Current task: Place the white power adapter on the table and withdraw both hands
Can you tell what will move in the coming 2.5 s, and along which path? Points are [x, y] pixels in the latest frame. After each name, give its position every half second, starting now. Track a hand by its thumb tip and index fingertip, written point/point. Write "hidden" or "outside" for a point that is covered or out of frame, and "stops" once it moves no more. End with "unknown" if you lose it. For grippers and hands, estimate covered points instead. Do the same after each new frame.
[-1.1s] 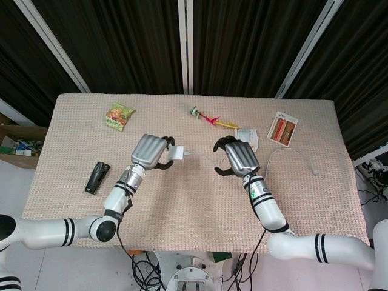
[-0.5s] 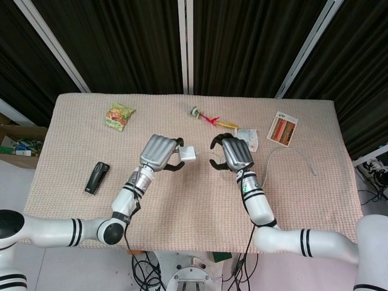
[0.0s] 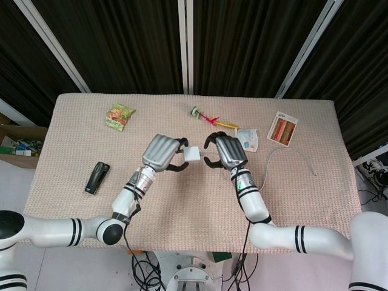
white power adapter: [192, 154] [192, 155] [182, 152] [168, 151] [164, 158] [161, 156]
left robot hand: [187, 163]/[187, 145] [188, 163]/[187, 146] [178, 161]/[177, 144] [163, 159]/[163, 142] [144, 163]/[145, 140] [93, 158]/[87, 132]
right robot hand: [204, 158]/[205, 148] [202, 157]/[202, 151] [209, 155]/[210, 149] [220, 153]/[221, 142] [232, 155]/[234, 123] [274, 155]/[276, 122]

